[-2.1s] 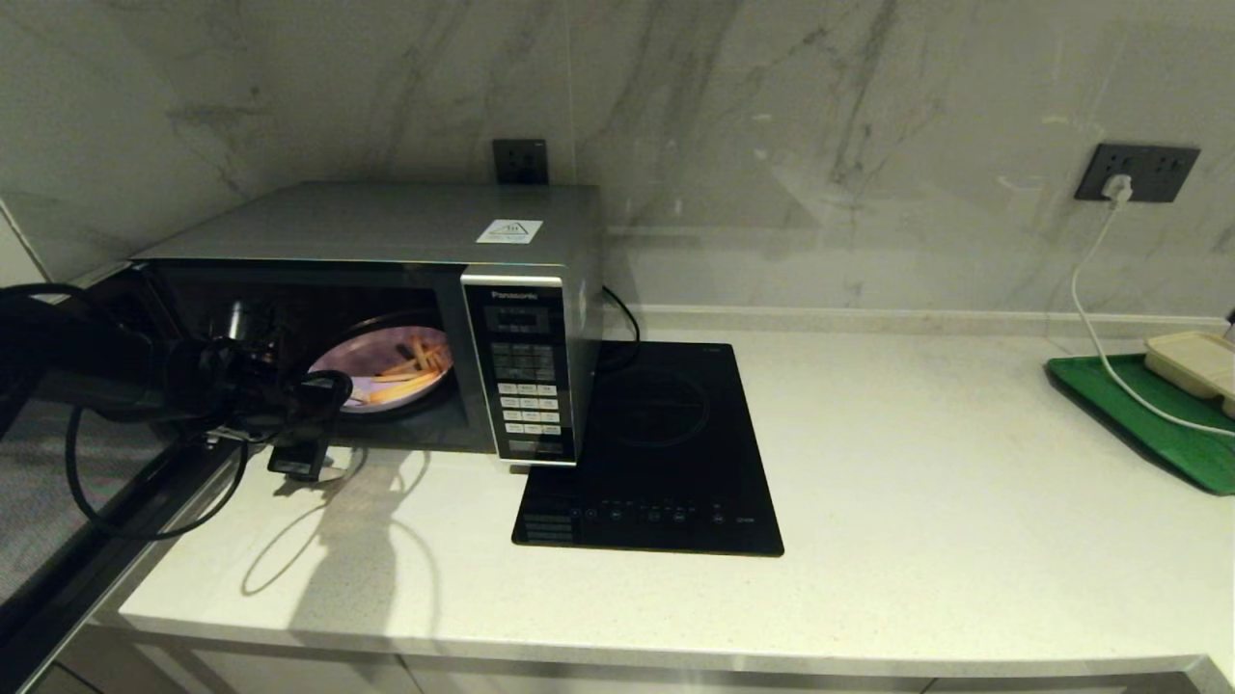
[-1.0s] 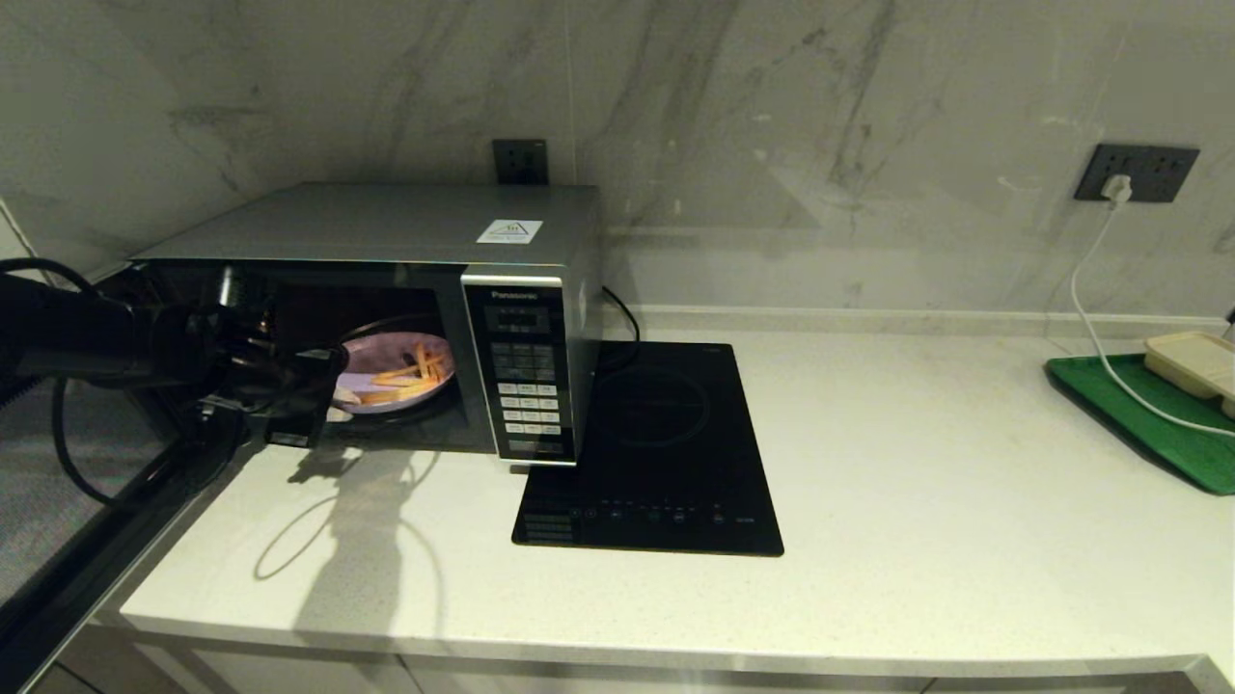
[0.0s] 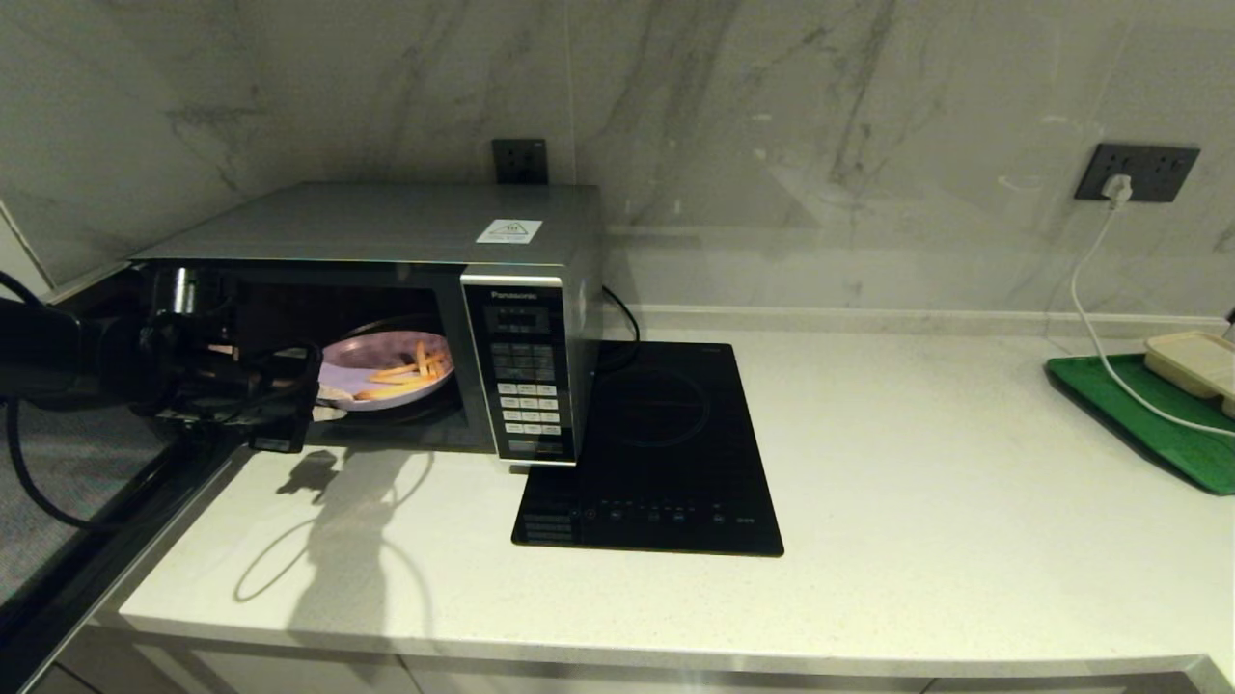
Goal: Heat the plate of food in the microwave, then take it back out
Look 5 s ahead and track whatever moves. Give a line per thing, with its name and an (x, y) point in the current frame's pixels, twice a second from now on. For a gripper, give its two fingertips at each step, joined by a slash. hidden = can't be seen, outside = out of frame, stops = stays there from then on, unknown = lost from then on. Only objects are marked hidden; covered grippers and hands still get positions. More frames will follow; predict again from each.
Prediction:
purple plate of fries: (376, 370) (370, 382) (348, 403) (338, 444) (379, 500) (455, 559) (562, 589) (643, 567) (679, 537) (683, 513) (682, 522)
robot's left gripper: (333, 410)/(335, 401) (322, 416)/(324, 407) (295, 461)/(297, 451) (258, 497)/(259, 485) (263, 587)/(267, 573) (347, 616)/(353, 603) (458, 628)/(467, 618) (546, 587)/(554, 579) (582, 559)/(588, 550) (598, 536)/(604, 528) (596, 540)/(603, 532)

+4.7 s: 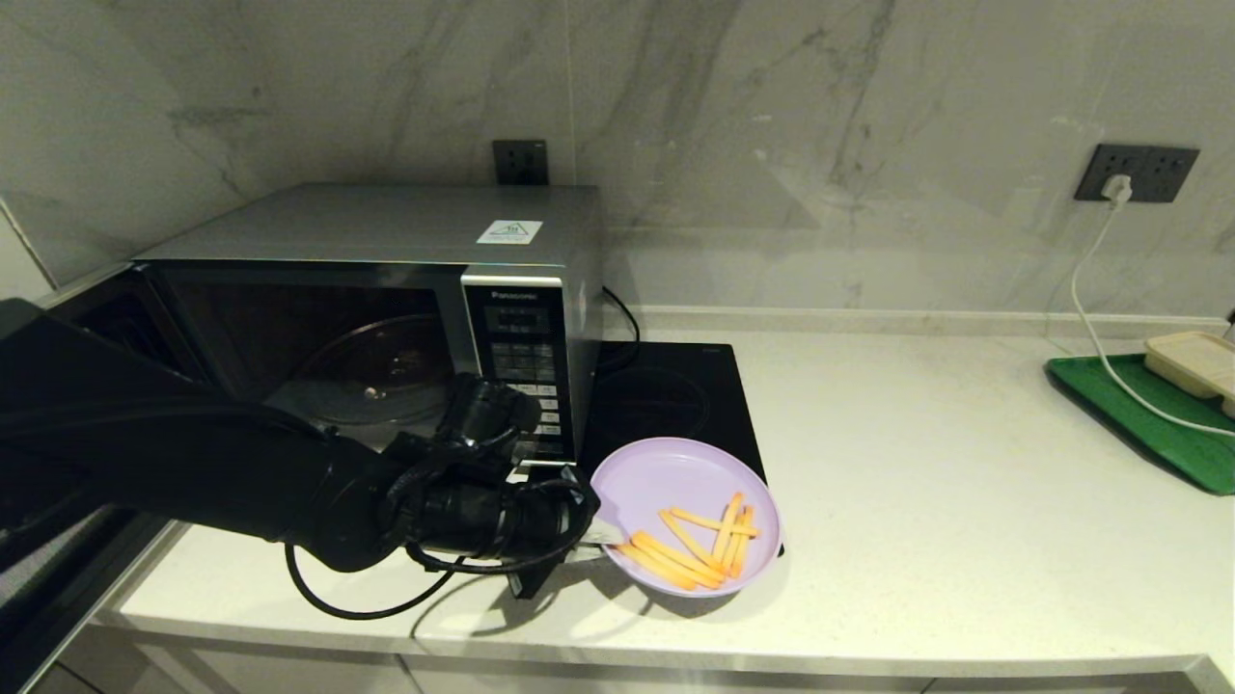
robot's left gripper: (599, 537)/(605, 529) (596, 544)/(602, 537) (599, 546)/(605, 539) (603, 550)/(610, 543) (600, 546)/(607, 539) (579, 556)/(620, 515) (535, 555)/(594, 491) (386, 543)/(439, 476) (141, 456)/(144, 453) outside outside

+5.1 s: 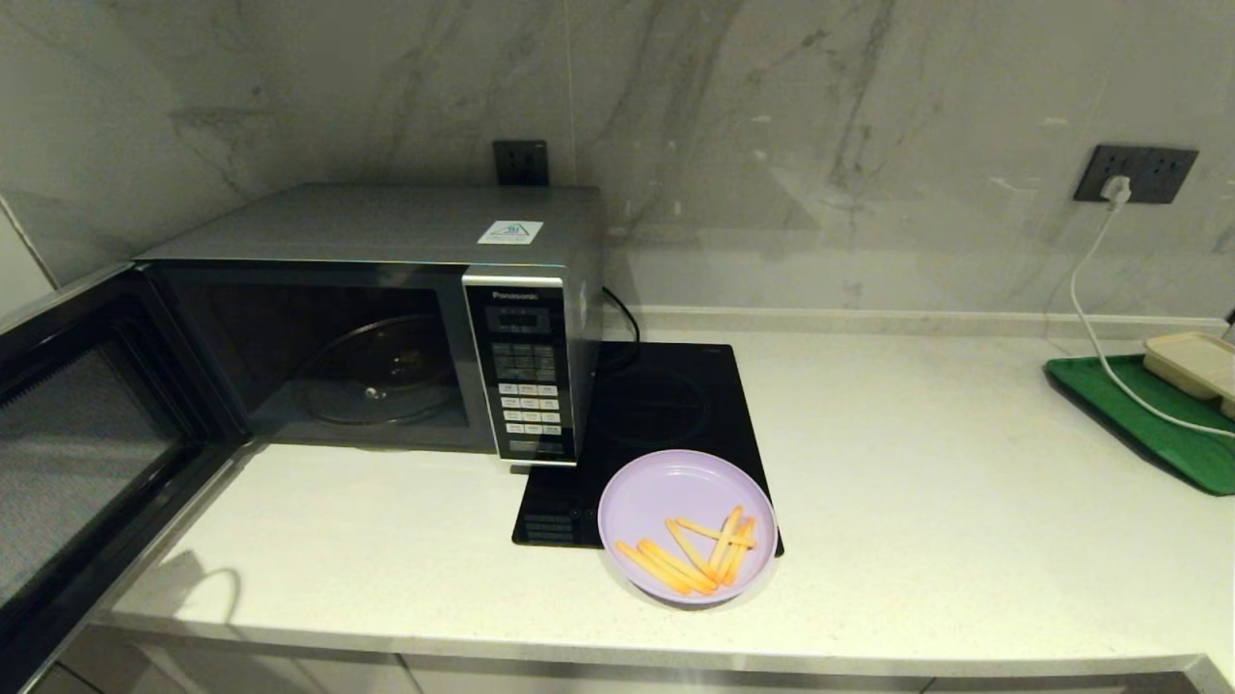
microwave door: (73, 459) (73, 459) (99, 470) (218, 428) (297, 391) (299, 387) (303, 377) (306, 371) stops
robot's left gripper: outside outside outside (141, 413)/(144, 411) (279, 390)/(281, 389) (350, 350)/(352, 349) (392, 337)/(394, 336) (405, 321)/(407, 320) (416, 317)/(418, 316) (415, 314)/(417, 313) (357, 346)/(360, 344)

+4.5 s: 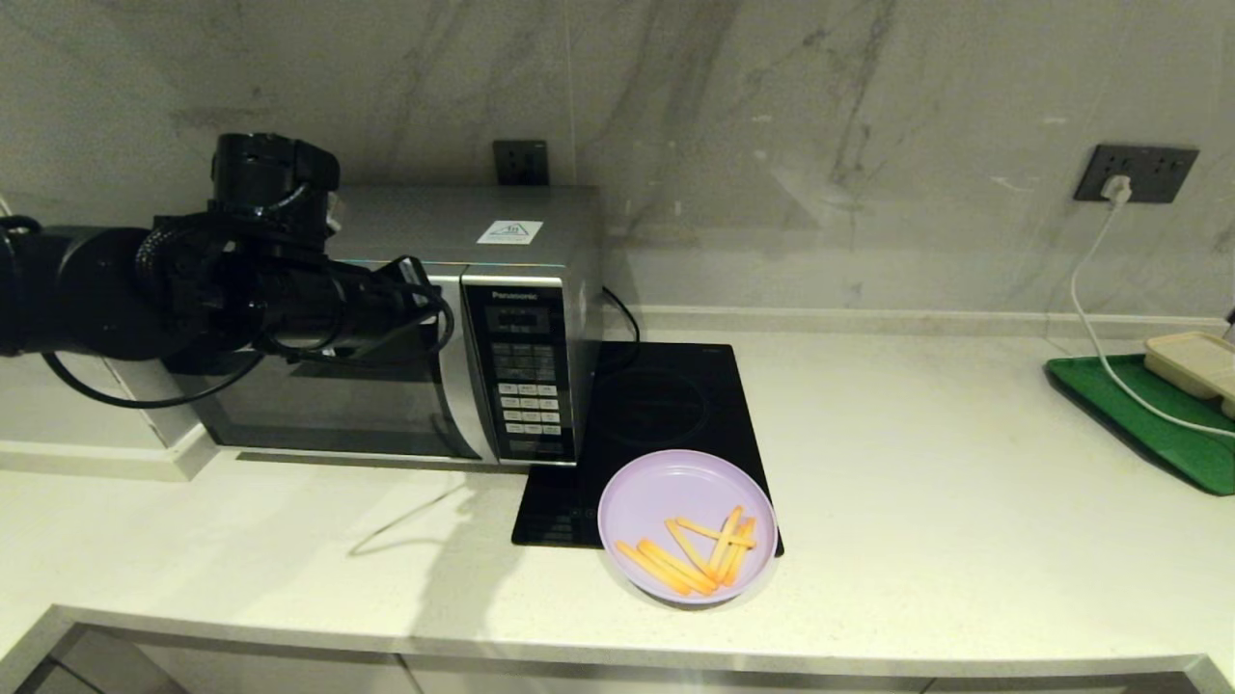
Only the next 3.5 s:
robot's left gripper: (415, 313)/(417, 312) (366, 342)/(369, 341) (95, 412)/(99, 411) outside outside outside outside outside

